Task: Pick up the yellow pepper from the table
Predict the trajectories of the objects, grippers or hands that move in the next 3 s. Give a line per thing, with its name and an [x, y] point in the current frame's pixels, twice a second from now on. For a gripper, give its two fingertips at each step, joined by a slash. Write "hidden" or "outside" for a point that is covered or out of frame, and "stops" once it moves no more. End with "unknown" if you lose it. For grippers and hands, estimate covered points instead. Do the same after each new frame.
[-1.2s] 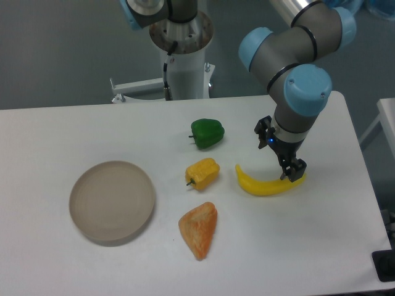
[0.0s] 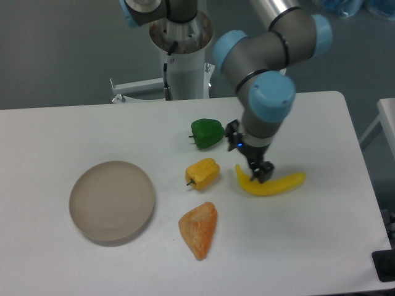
yellow bell pepper: [202, 173] [202, 173] [202, 174] [202, 173] [206, 172] [237, 166] [263, 167]
gripper: [256, 176]/[235, 149] [221, 182]/[200, 159] [215, 179]/[195, 156] [212, 182]/[193, 160] [213, 178]/[205, 170] [244, 172]/[237, 164] [270, 171]/[265, 165]

